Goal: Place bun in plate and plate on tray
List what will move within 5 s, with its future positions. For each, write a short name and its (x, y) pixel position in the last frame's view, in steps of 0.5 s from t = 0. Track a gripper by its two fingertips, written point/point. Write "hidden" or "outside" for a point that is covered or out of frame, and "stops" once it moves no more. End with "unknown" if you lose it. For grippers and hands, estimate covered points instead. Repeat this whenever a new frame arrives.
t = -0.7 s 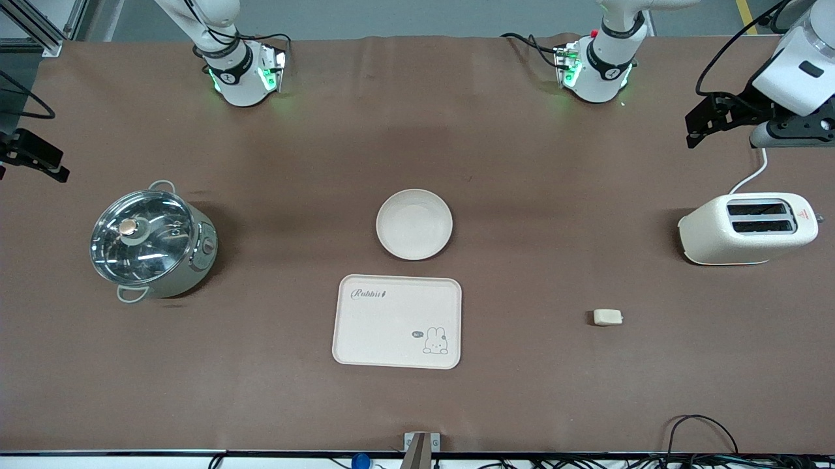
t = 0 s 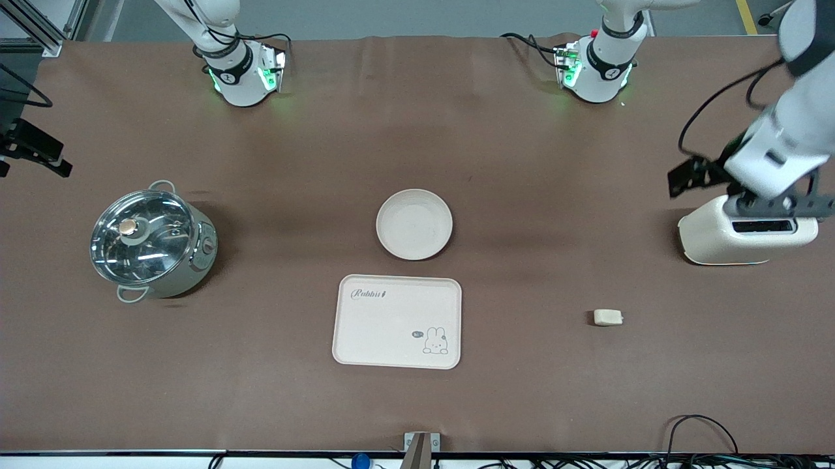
small white bun: (607, 317) (607, 317) (607, 317) (607, 317) hidden hidden hidden hidden hidden (446, 254) (432, 303)
round cream plate: (414, 224) (414, 224) (414, 224) (414, 224) (414, 224) (414, 224) (414, 224) (415, 226) (421, 231) (422, 242) (407, 292)
robot's left gripper: (675, 191)/(728, 191) (629, 283)/(669, 276) (602, 322)/(632, 307) (593, 323)/(615, 310) (595, 324)/(607, 317) (509, 287)/(524, 280) (440, 243)/(455, 236) (417, 229)/(434, 220) (405, 237)/(434, 218) (472, 273)/(504, 248) (577, 273)/(621, 252)
robot's right gripper: (11, 173)/(69, 174) (154, 212)/(199, 208) (257, 216)/(294, 215) (343, 198)/(376, 198) (358, 211)/(389, 210) (362, 231)/(387, 232) (370, 233)/(388, 234) (380, 231)/(389, 231) (386, 230)/(387, 230) (386, 236)/(388, 237) (374, 283)/(376, 283)

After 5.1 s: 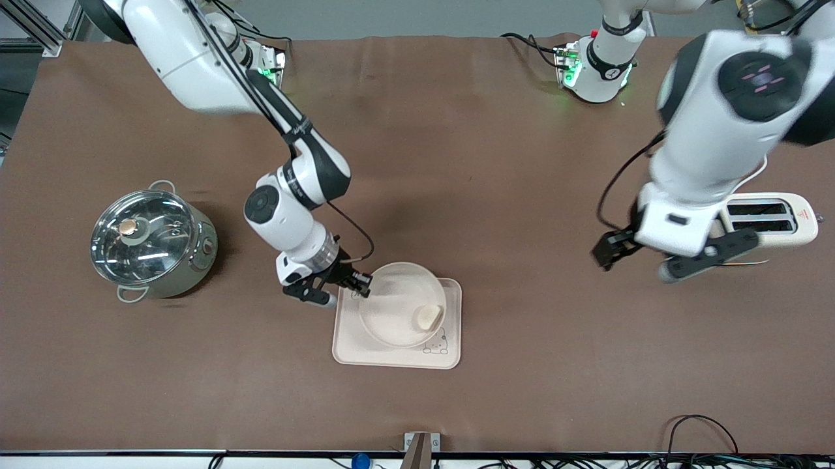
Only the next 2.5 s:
small white bun: (428, 317) (421, 329) (416, 336) stops
round cream plate: (403, 305) (397, 317) (393, 324) stops
robot's left gripper: (602, 267)/(649, 247) (691, 206)/(751, 195) (705, 155)/(764, 151) (700, 145)/(758, 142) stops
robot's right gripper: (366, 292)/(368, 293) (358, 310)/(359, 310) (351, 313)/(363, 318) (315, 290)/(346, 300) (154, 266)/(194, 269) (26, 222)/(78, 225)

